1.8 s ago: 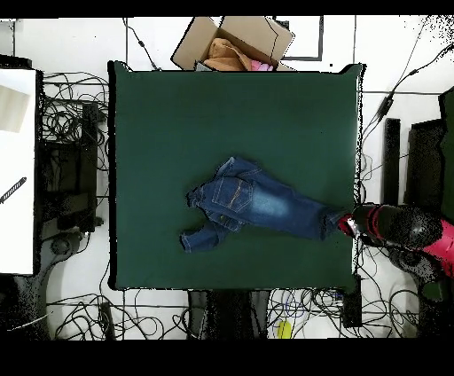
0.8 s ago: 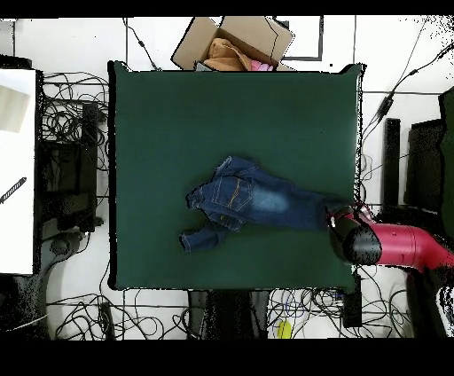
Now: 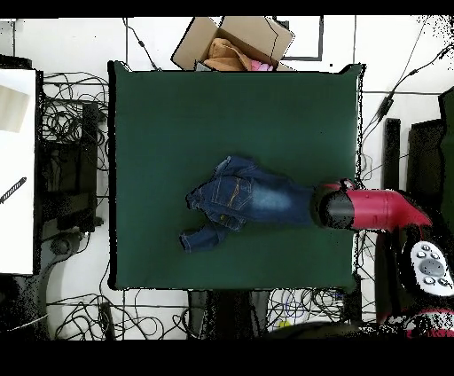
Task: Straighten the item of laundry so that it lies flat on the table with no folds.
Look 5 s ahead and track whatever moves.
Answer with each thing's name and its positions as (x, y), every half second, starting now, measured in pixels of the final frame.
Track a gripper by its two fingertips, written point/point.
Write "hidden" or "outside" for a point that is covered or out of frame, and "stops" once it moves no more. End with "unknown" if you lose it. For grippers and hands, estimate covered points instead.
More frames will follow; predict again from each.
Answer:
blue denim jeans: (253, 201) (251, 199) (250, 197) (250, 196) (250, 194) (249, 193) (249, 191) (248, 188) (248, 186) (247, 185) (246, 183)
gripper: (329, 183)/(329, 183) (317, 165)/(317, 165) (321, 159)/(321, 159) (319, 151)/(319, 151) (313, 147)/(313, 147) (310, 142)/(310, 142) (301, 138)/(301, 138) (292, 136)/(292, 136) (292, 136)/(292, 136) (291, 136)/(291, 136) (292, 128)/(292, 128)

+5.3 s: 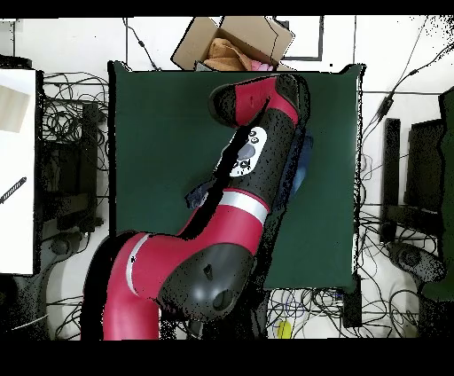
blue denim jeans: (245, 182) (244, 179) (242, 176) (240, 174) (239, 173) (238, 173) (237, 172) stops
gripper: (291, 123)/(291, 123) (286, 111)/(286, 111) (278, 102)/(278, 102) (272, 95)/(272, 95) (269, 96)/(269, 96) (264, 96)/(264, 96) (258, 90)/(258, 90) (250, 87)/(250, 87) (247, 85)/(247, 85) (240, 89)/(240, 89) (238, 91)/(238, 91)

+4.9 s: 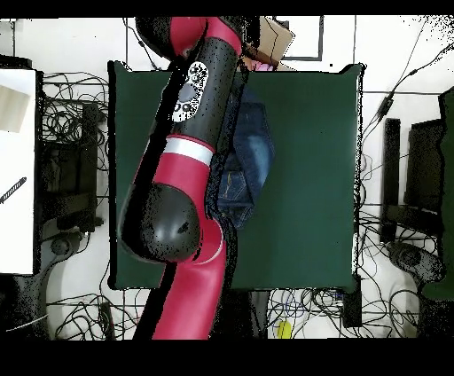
blue denim jeans: (235, 170) (236, 169) (236, 169) (238, 168) (242, 170) (246, 174) (247, 175) (246, 176) (245, 177) (244, 178) (241, 180)
gripper: (238, 91)/(238, 91) (242, 85)/(242, 85) (249, 80)/(249, 80) (257, 82)/(257, 82) (281, 96)/(281, 96) (295, 116)/(295, 116) (288, 120)/(288, 120) (279, 128)/(279, 128) (278, 131)/(278, 131) (272, 133)/(272, 133) (252, 142)/(252, 142)

